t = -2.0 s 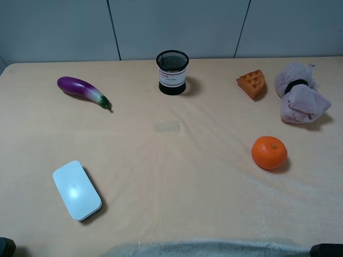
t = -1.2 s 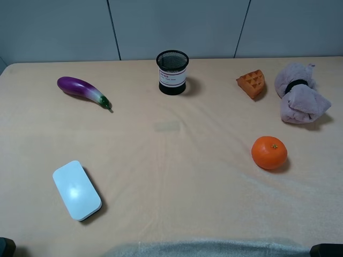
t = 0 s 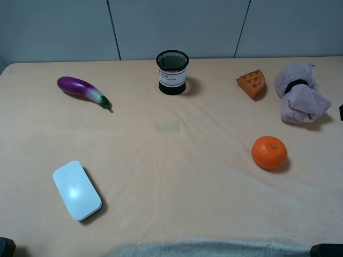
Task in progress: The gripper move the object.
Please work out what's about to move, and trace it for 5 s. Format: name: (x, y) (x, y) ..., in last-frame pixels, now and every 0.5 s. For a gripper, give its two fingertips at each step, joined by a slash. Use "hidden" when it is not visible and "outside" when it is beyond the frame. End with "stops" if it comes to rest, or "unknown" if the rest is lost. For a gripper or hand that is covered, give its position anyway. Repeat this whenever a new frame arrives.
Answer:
orange mandarin: (269, 153) (269, 153) (269, 153) (269, 153) (269, 153) (269, 153) (270, 153) (270, 153) (270, 153) (272, 150) (279, 140)
black robot gripper: (341, 120)/(342, 116) (319, 121)/(342, 117) (293, 128)/(339, 123) (273, 138)/(319, 134) (259, 149)/(301, 145) (253, 155)/(293, 151) (253, 157)/(290, 152) (252, 159)/(288, 154) (252, 161)/(287, 155) (253, 158)/(288, 153) (258, 148)/(295, 142)

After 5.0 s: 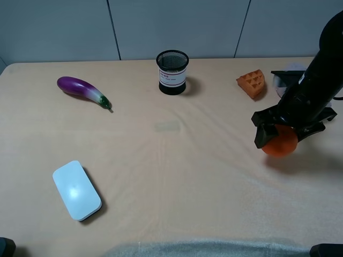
orange mandarin: (279, 140) (280, 128) (257, 112) (238, 96) (216, 86) (179, 86) (141, 96) (126, 112) (112, 131) (101, 152) (101, 160)
black robot gripper: (258, 148)/(295, 142) (257, 137)/(297, 130) (235, 123)/(276, 113) (215, 107)/(257, 96) (192, 99)/(236, 84) (157, 102)/(199, 82) (121, 115)/(159, 91) (107, 132)/(143, 105) (95, 151)/(128, 122) (86, 172)/(115, 142) (87, 179)/(114, 150)

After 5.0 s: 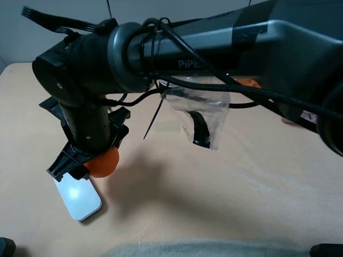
orange mandarin: (101, 160) (111, 160) (113, 159) stops
black robot gripper: (87, 179)/(114, 150) (100, 179)/(122, 149) (103, 178)/(124, 148) (103, 178)/(124, 148) (98, 174)/(123, 141) (93, 169)/(122, 134) (88, 165)/(121, 128) (70, 147)/(111, 113) (59, 114)/(109, 82) (86, 86)/(136, 58) (155, 66)/(203, 44)

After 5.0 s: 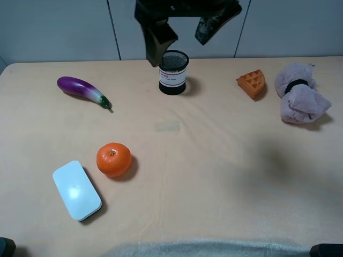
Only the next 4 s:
black robot gripper: (155, 66)/(203, 44) (239, 63)/(265, 46) (323, 59)/(328, 48) outside outside outside outside outside outside

